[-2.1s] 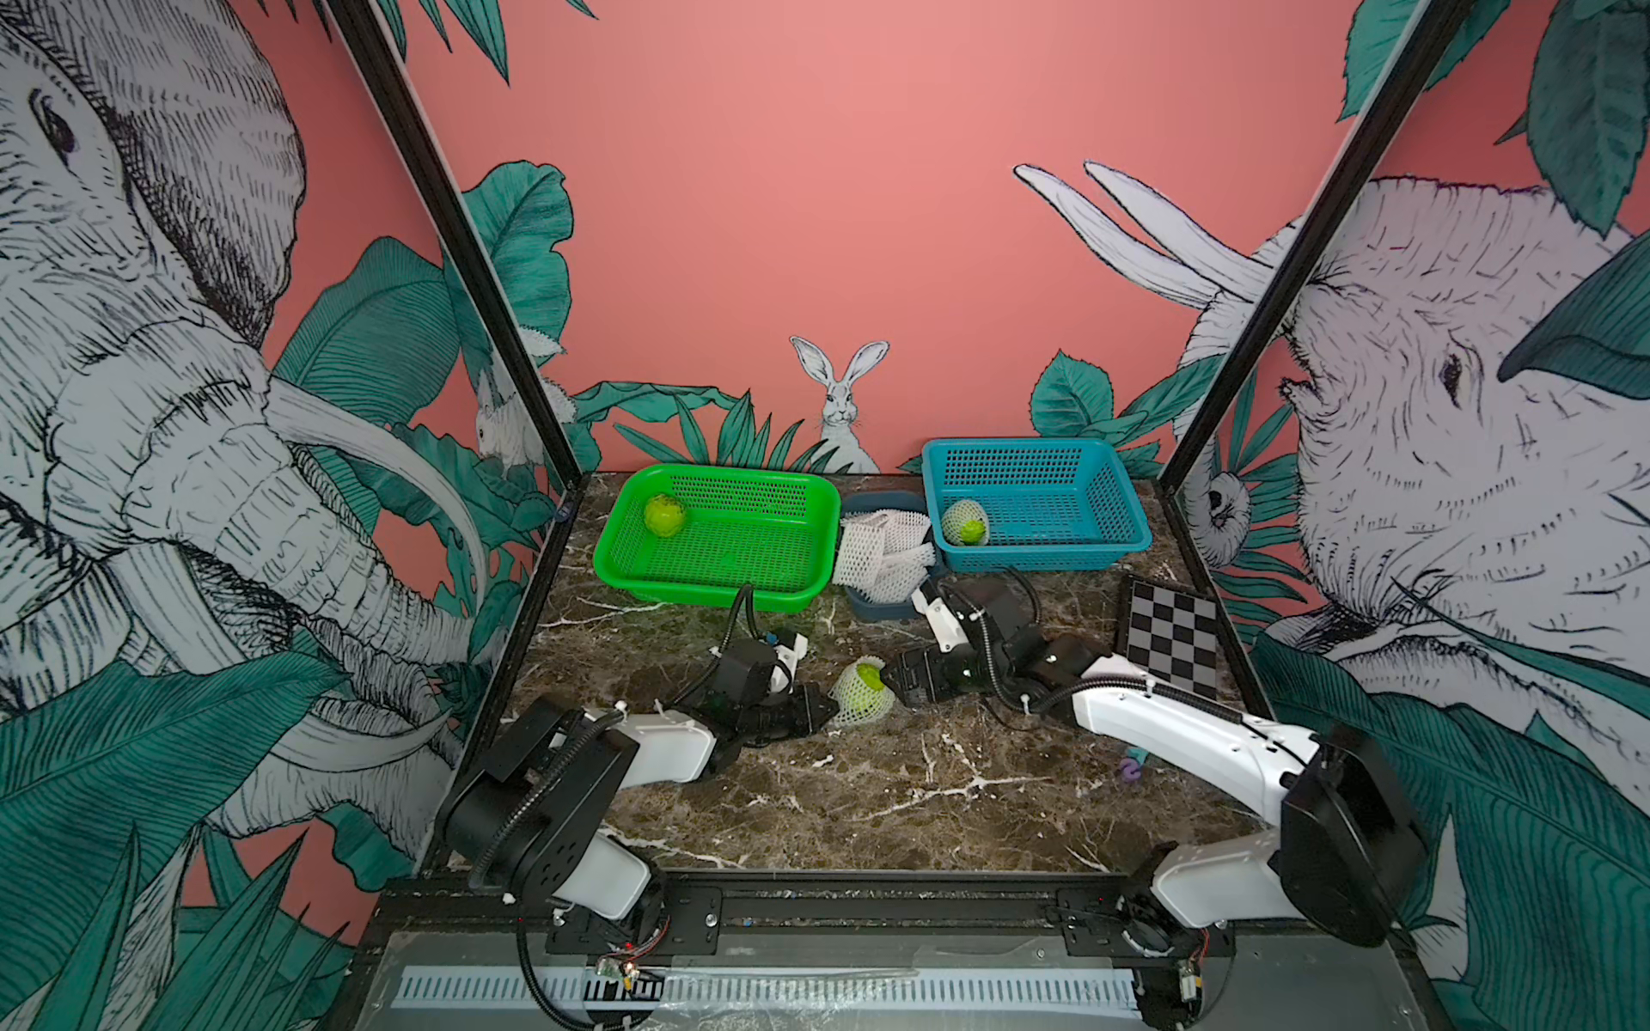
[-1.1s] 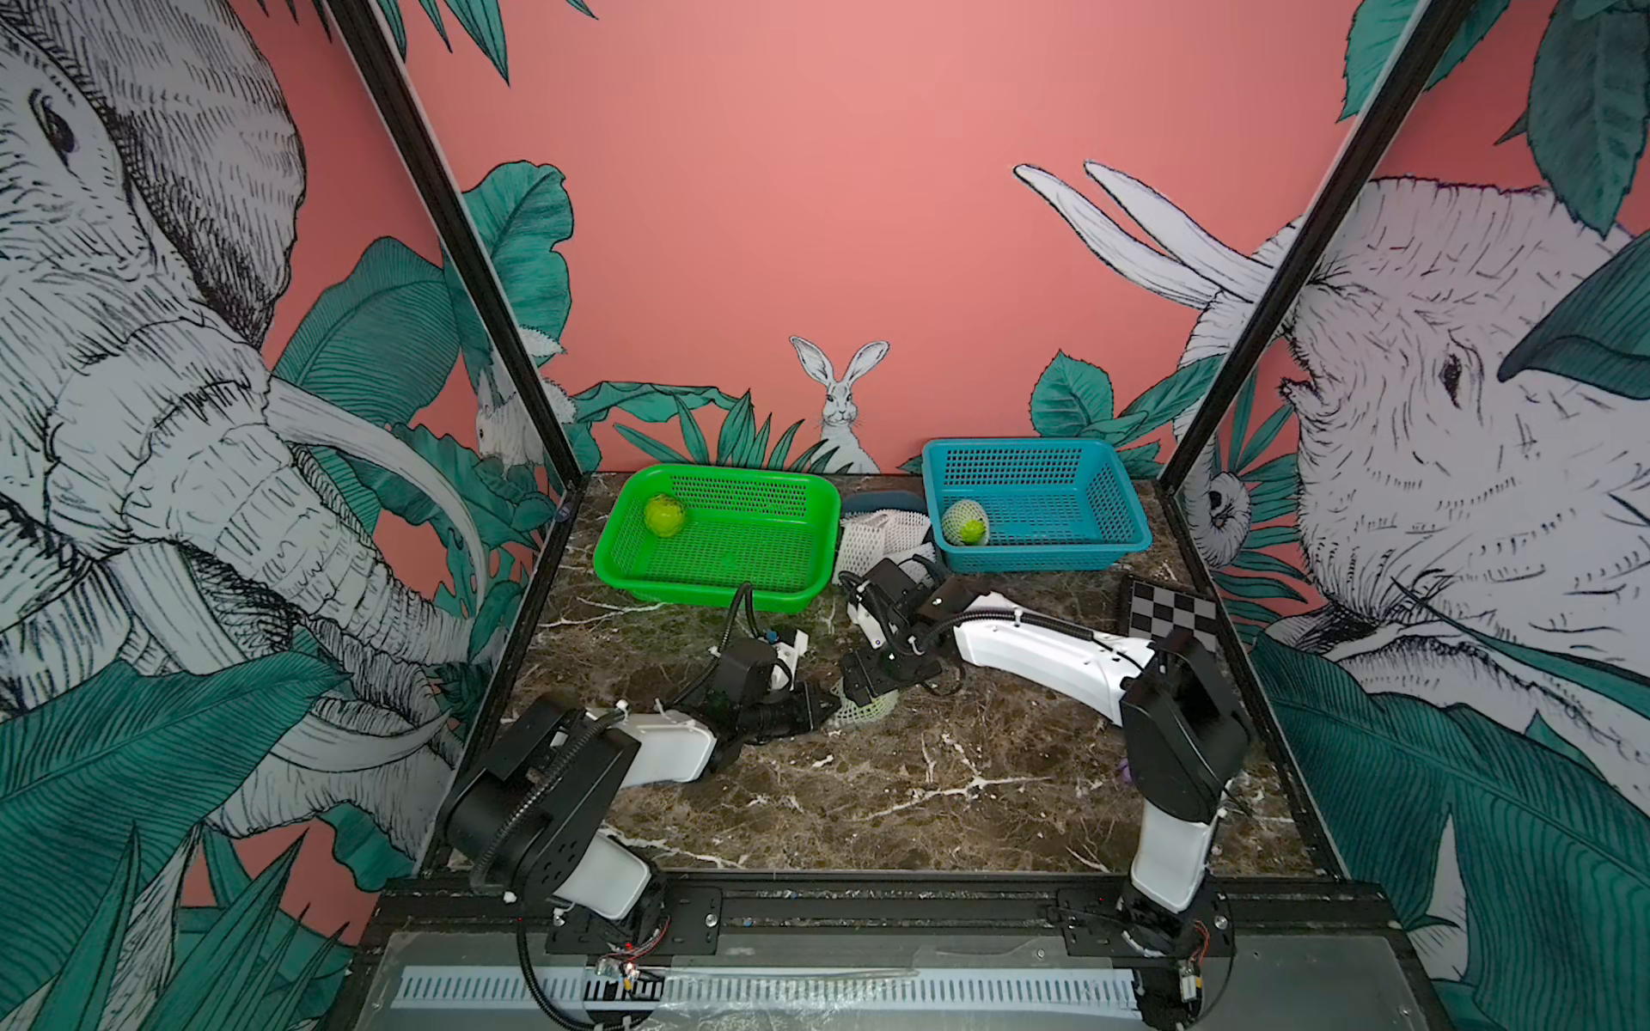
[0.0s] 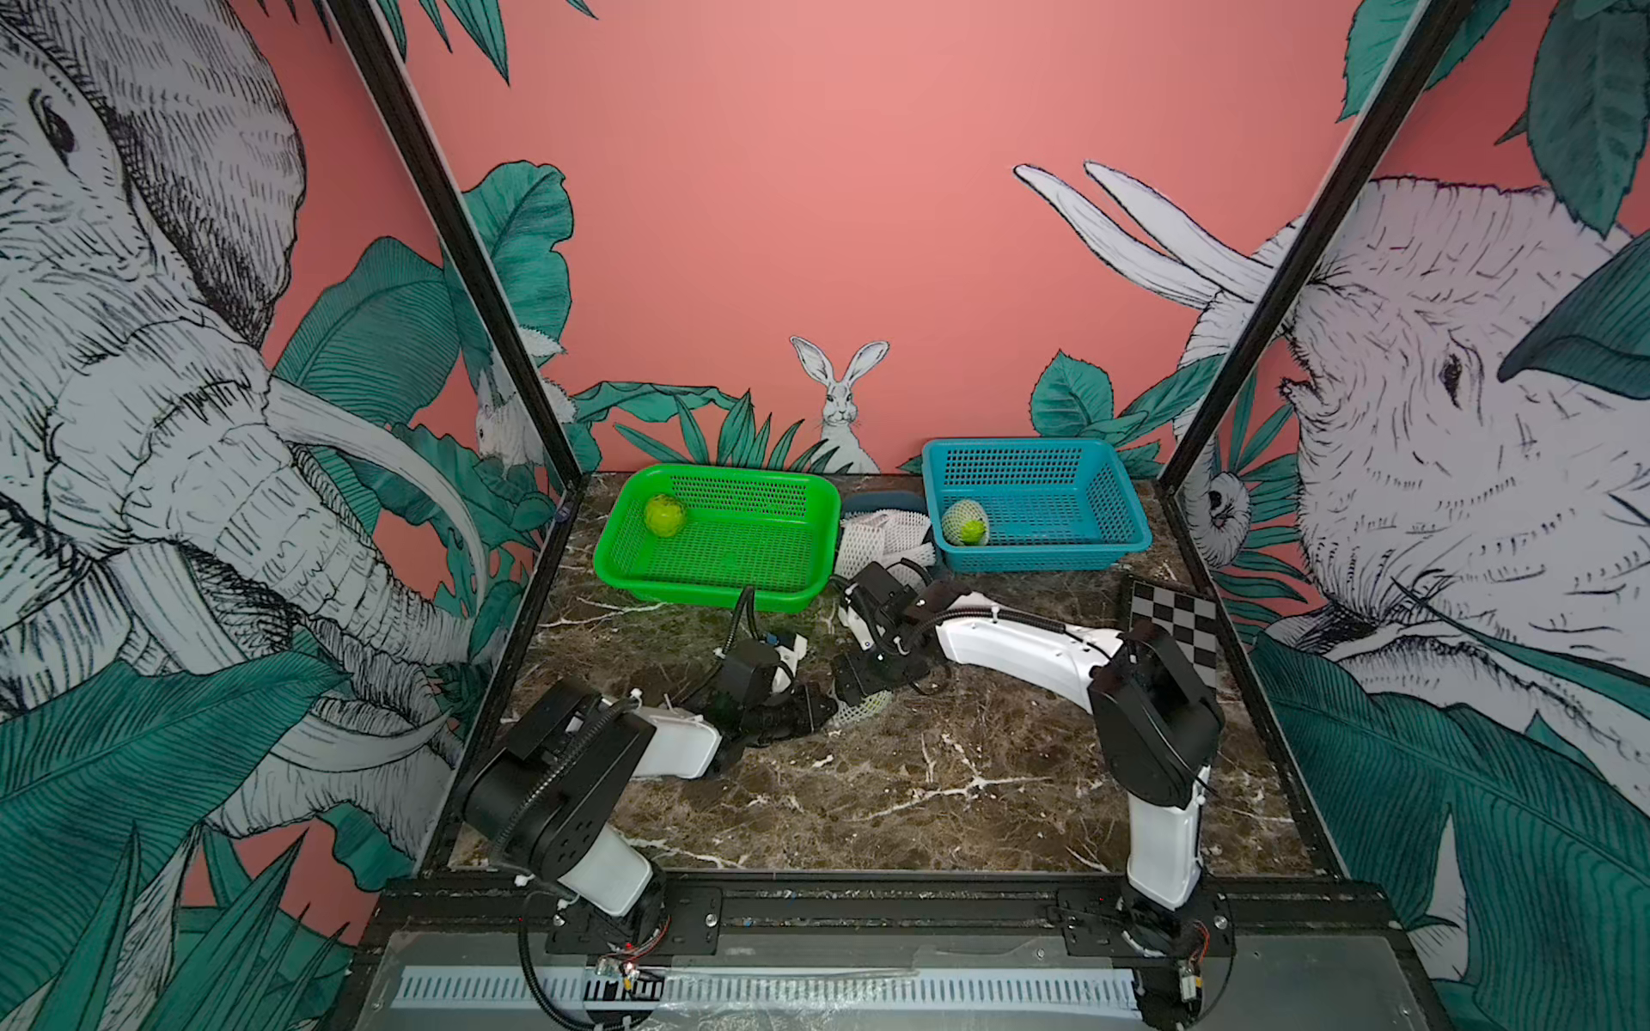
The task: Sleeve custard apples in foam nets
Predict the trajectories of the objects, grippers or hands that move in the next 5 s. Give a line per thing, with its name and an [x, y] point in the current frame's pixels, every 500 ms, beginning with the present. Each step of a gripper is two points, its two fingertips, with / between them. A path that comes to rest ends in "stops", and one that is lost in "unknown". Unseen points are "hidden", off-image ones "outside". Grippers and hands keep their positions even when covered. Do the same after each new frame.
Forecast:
green custard apple: [869, 691] [869, 691] [869, 691] [869, 691] [869, 691] [869, 691] [869, 691] [869, 691] [869, 691] [878, 671] [887, 592]
white foam net: [861, 699] [861, 699] [861, 699] [861, 699] [861, 699] [861, 699] [861, 699] [861, 699] [861, 699] [874, 677] [882, 594]
left gripper: [841, 704]/[838, 714] [841, 706]/[838, 717] [841, 706]/[838, 717] [841, 706]/[838, 717] [841, 706]/[838, 717] [841, 706]/[838, 717] [841, 706]/[838, 717] [841, 706]/[838, 717] [840, 703]/[837, 717] [827, 671]/[821, 694] [806, 641]/[798, 664]
right gripper: [838, 680]/[856, 701] [835, 680]/[853, 704] [838, 680]/[856, 701] [841, 678]/[861, 696] [836, 682]/[857, 700] [831, 683]/[850, 703] [834, 679]/[852, 697] [831, 680]/[850, 701] [829, 682]/[848, 705] [853, 659]/[872, 683] [874, 584]/[892, 610]

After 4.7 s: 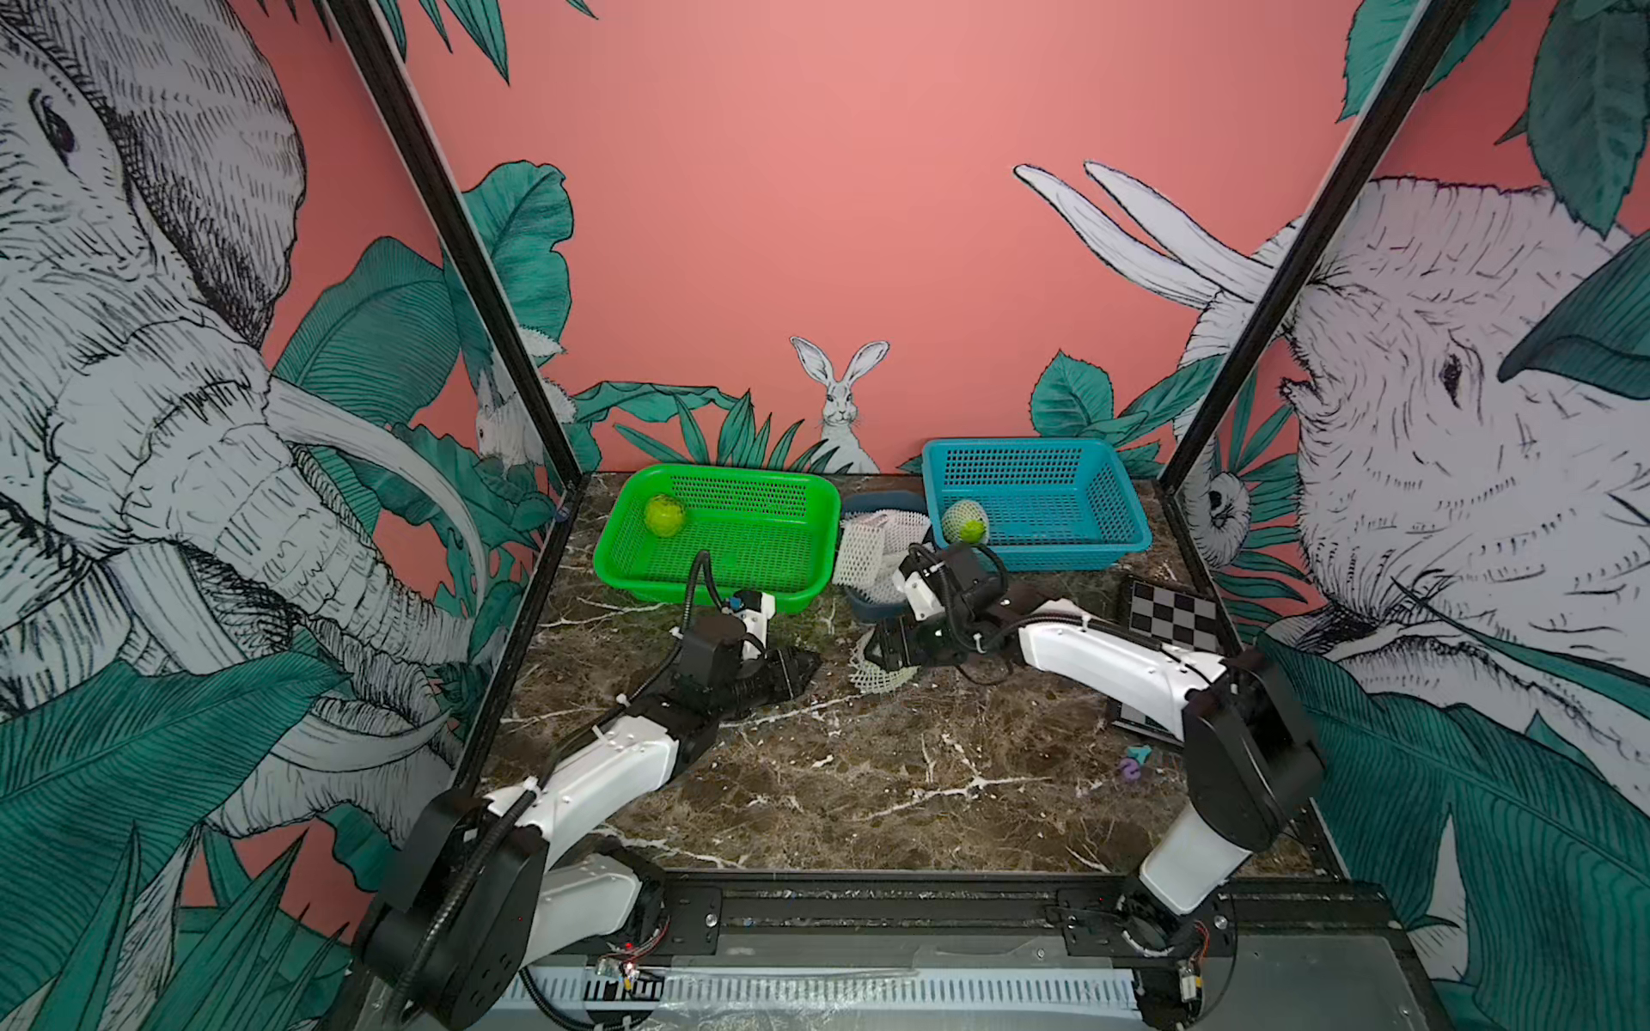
green custard apple: [884, 657] [890, 549] hidden hidden hidden hidden hidden [1023, 503] stops
white foam net: [882, 662] [882, 549] [933, 523] [985, 497] [1014, 486] [1011, 498] stops
left gripper: [820, 655]/[812, 678] [797, 631]/[789, 655] [804, 629]/[795, 652] [811, 626]/[801, 649] [814, 624]/[804, 648] [812, 626]/[804, 649] [812, 626]/[804, 650] [811, 628]/[803, 651] [802, 597]/[796, 622] [766, 532]/[765, 557] [722, 495]/[727, 518]
right gripper: [866, 644]/[884, 670] [879, 544]/[897, 570] [926, 520]/[946, 542] [972, 496]/[994, 514] [999, 486]/[1023, 501] [996, 496]/[1023, 511] [995, 496]/[1025, 514] [1002, 488]/[1034, 509] [993, 500]/[1014, 523] [946, 550]/[956, 579] [909, 595]/[925, 628]

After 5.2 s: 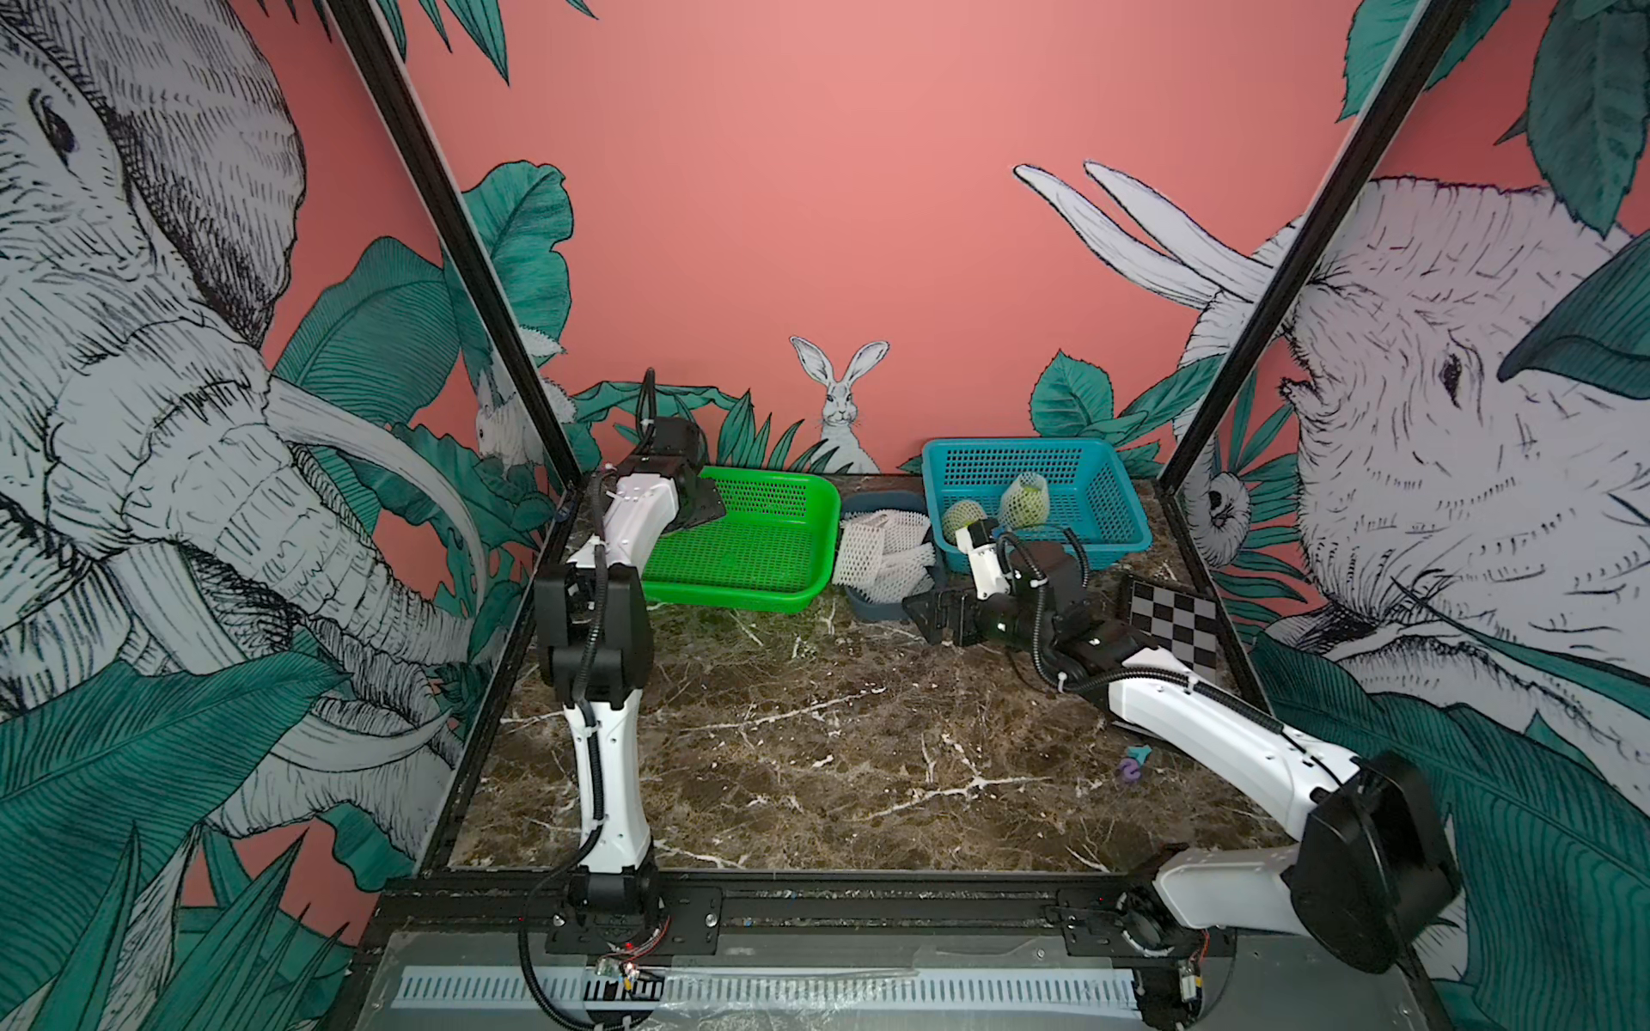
left gripper: [714, 492]/[719, 515] [706, 492]/[711, 518] [698, 494]/[703, 520] [696, 499]/[701, 525] [729, 502]/[736, 528] [802, 588]/[804, 617] [871, 680]/[866, 714] [884, 686]/[879, 719] [882, 678]/[882, 714] [861, 676]/[860, 710] [839, 674]/[838, 707]
right gripper: [907, 603]/[925, 637] [907, 603]/[925, 637] [910, 603]/[928, 637] [910, 603]/[928, 637] [912, 605]/[930, 639] [922, 617]/[938, 651] [931, 631]/[946, 665] [928, 637]/[946, 668] [928, 619]/[946, 650] [920, 597]/[935, 626] [912, 574]/[924, 602]

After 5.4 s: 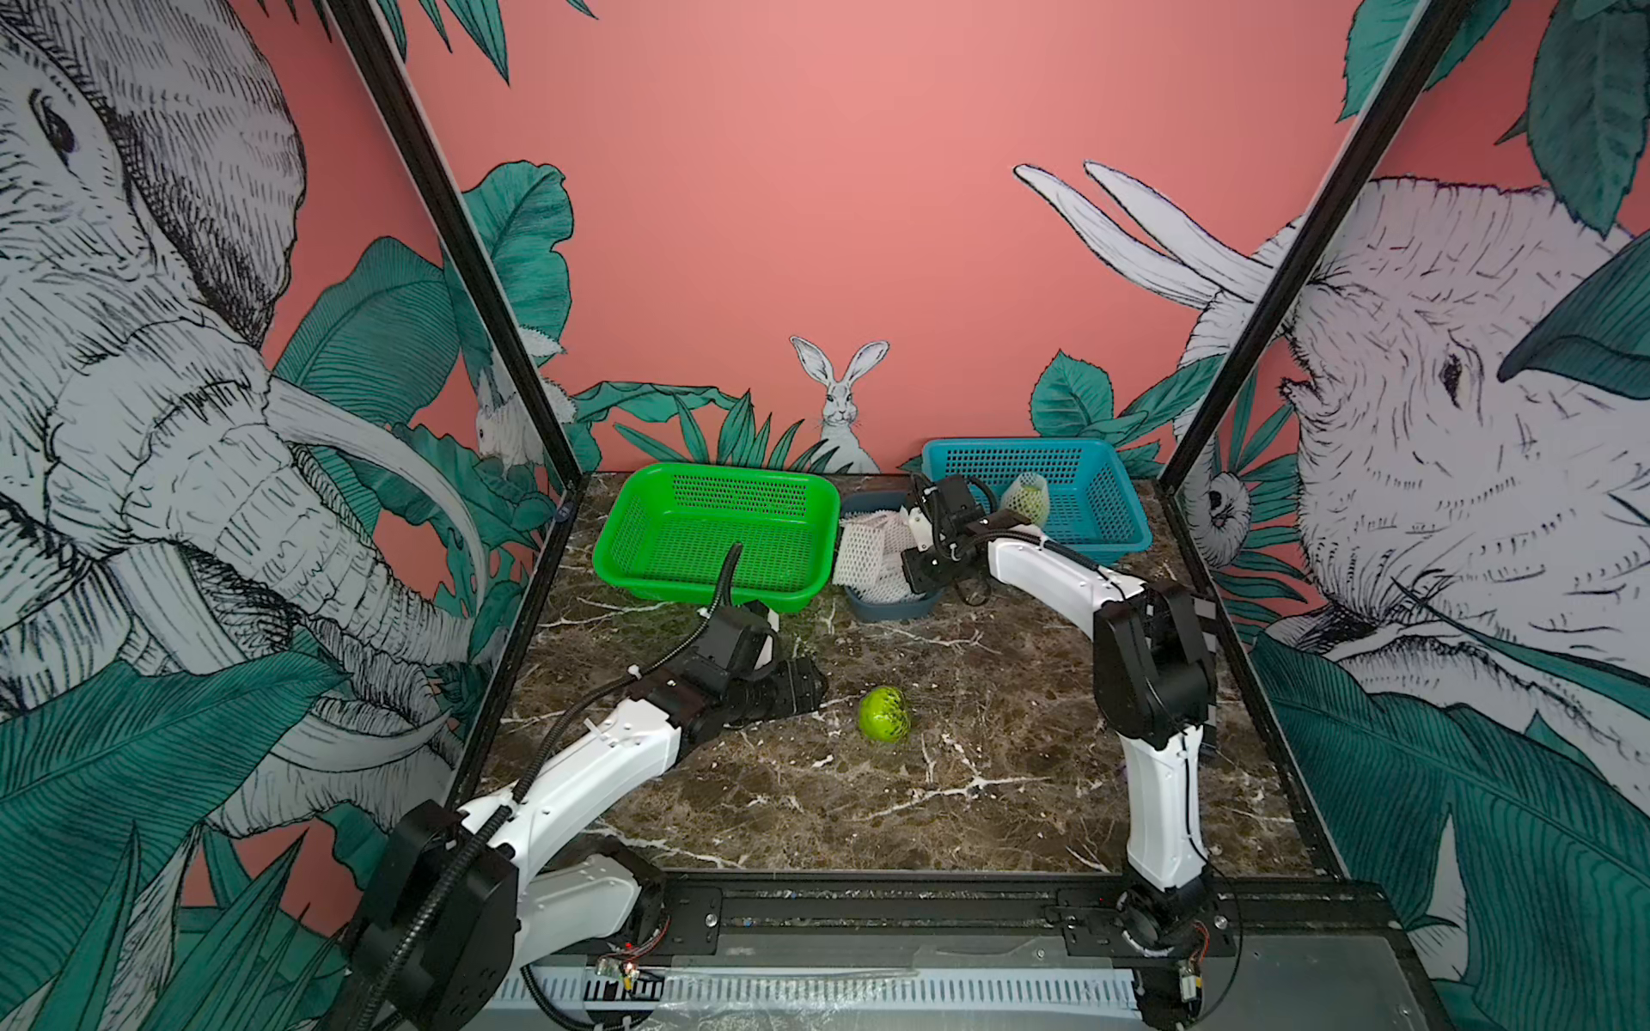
white foam net: [897, 557] [904, 559] [912, 561] [906, 570] [900, 572] [893, 574] [888, 573] [883, 570] [885, 557] [914, 516] [925, 514]
left gripper: [822, 673]/[820, 704] [826, 667]/[823, 697] [837, 638]/[831, 665] [867, 583]/[857, 603] [870, 584]/[859, 601] [872, 585]/[862, 599] [871, 581]/[862, 594] [864, 572]/[857, 583] [864, 555]/[859, 565] [887, 516]/[884, 526] [894, 521]/[891, 532]
right gripper: [905, 557]/[915, 583] [923, 555]/[930, 575] [944, 561]/[949, 576] [944, 571]/[950, 581] [935, 575]/[940, 585] [926, 580]/[931, 590] [922, 585]/[930, 601] [925, 592]/[942, 621] [925, 594]/[948, 631] [912, 571]/[932, 598] [916, 538]/[927, 554]

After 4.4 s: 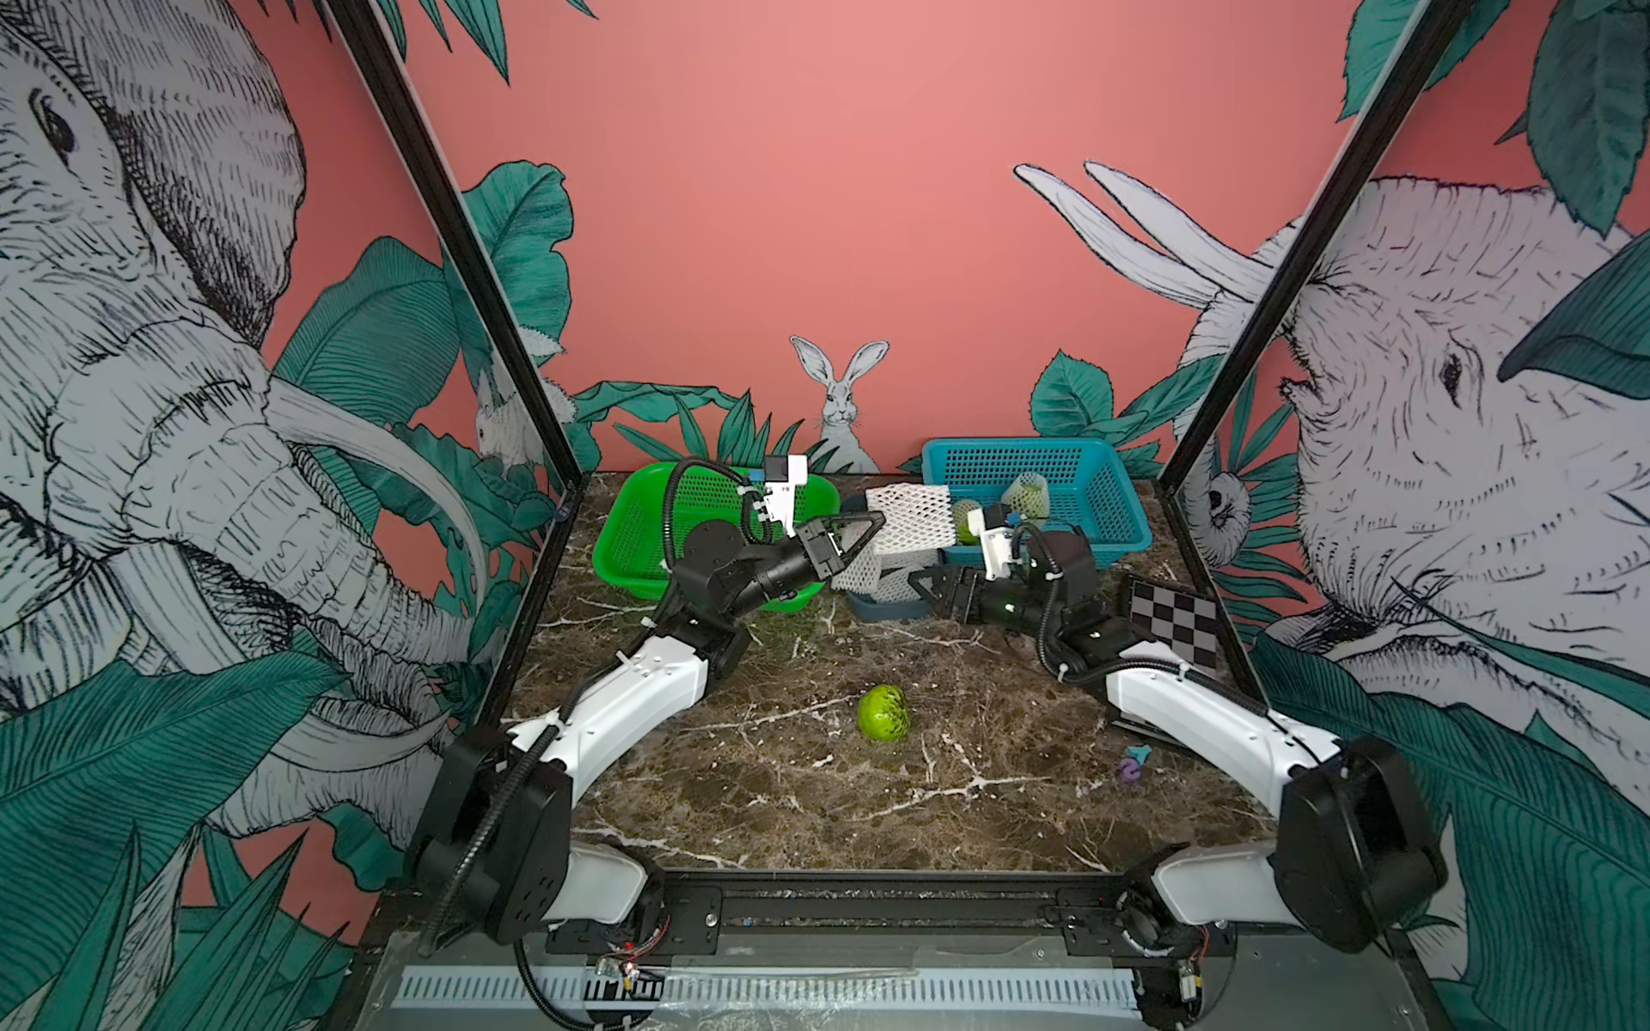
white foam net: [910, 518] [931, 508] [902, 539] [925, 523] [923, 528] [920, 536] [920, 534] [918, 536] [918, 541] [917, 552] [915, 559]
left gripper: [884, 515]/[882, 526] [897, 518]/[895, 528] [879, 534]/[876, 546] [890, 523]/[887, 534] [887, 526]/[884, 536] [887, 528]/[884, 539] [887, 528]/[884, 539] [887, 528]/[884, 539] [890, 534]/[887, 544] [898, 544]/[895, 555] [903, 547]/[901, 558]
right gripper: [910, 577]/[933, 608] [918, 546]/[928, 559] [907, 503]/[923, 534] [941, 497]/[964, 541] [964, 518]/[977, 554] [967, 539]/[982, 572] [969, 536]/[985, 570] [972, 528]/[987, 559] [961, 541]/[975, 575] stops

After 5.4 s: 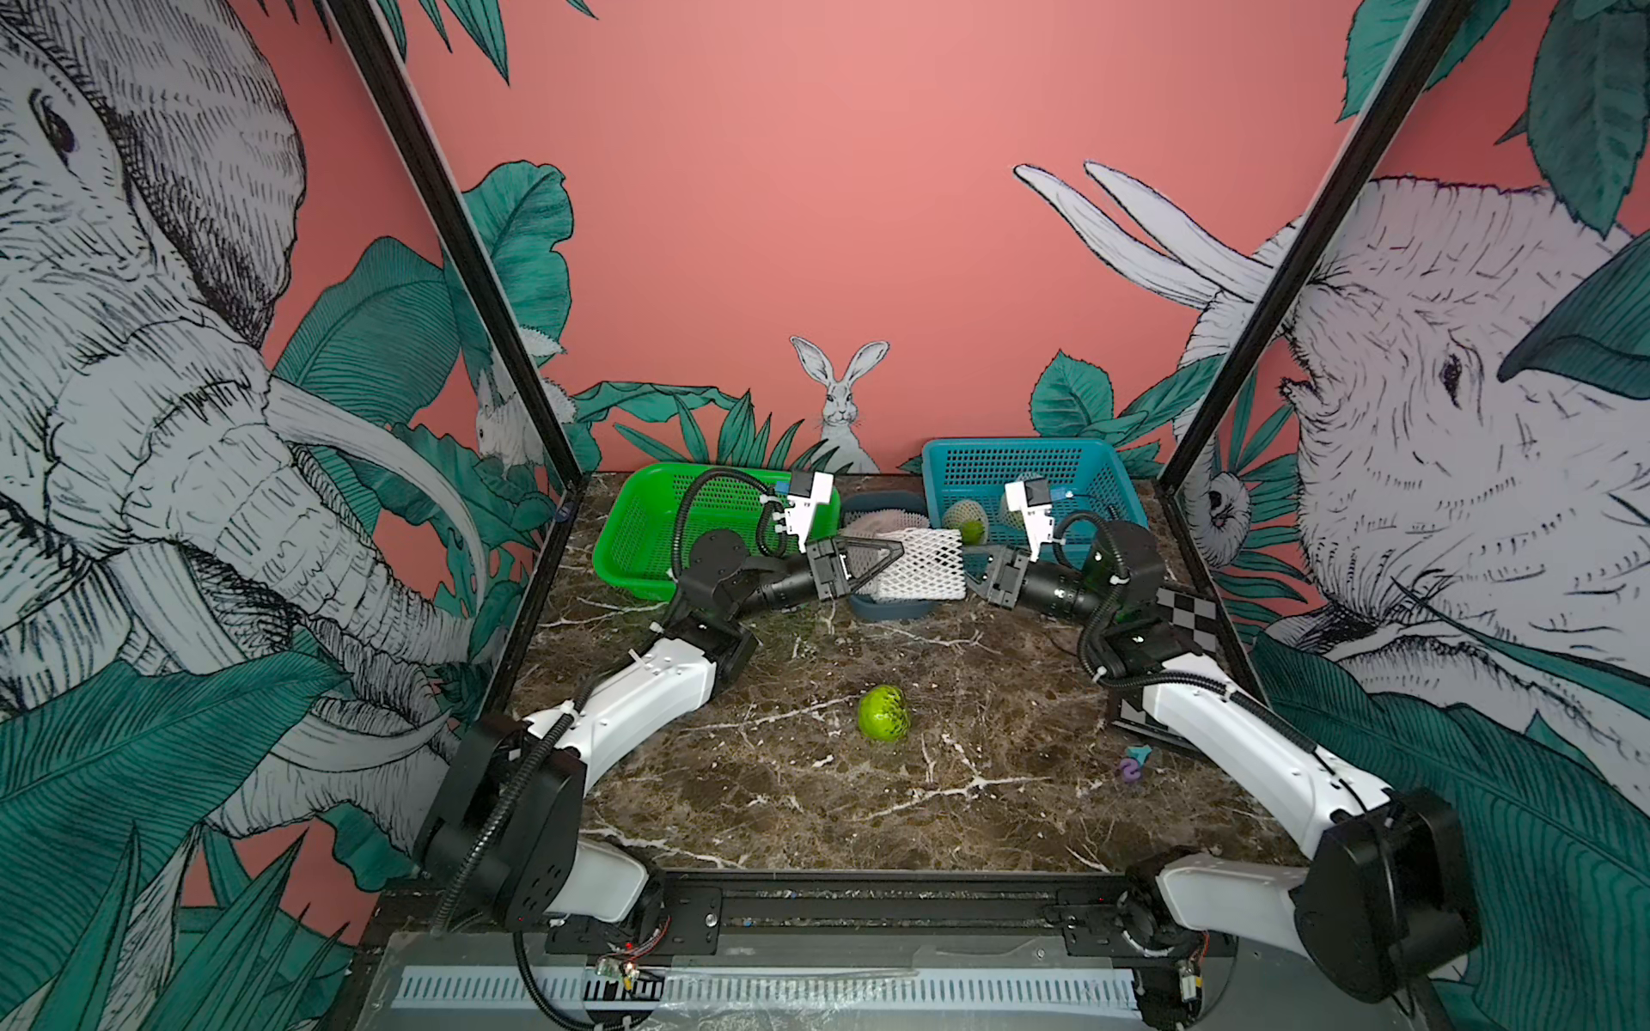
white foam net: [915, 564] [915, 564] [919, 558] [929, 541] [939, 524] [931, 517] [918, 515] [928, 526] [931, 530] [927, 512] [923, 505]
left gripper: [905, 544]/[902, 554] [905, 552]/[902, 562] [908, 550]/[906, 560] [916, 532]/[913, 542] [924, 514]/[921, 524] [913, 508]/[911, 519] [894, 514]/[891, 528] [908, 520]/[905, 531] [913, 521]/[910, 531] [906, 506]/[904, 517] [905, 495]/[902, 505]
right gripper: [957, 549]/[967, 585] [952, 547]/[965, 580] [953, 541]/[965, 573] [964, 528]/[967, 563] [975, 515]/[969, 554] [963, 509]/[969, 547] [938, 506]/[961, 544] [942, 495]/[967, 534] [956, 501]/[971, 537] [967, 509]/[966, 543] [962, 508]/[957, 541]

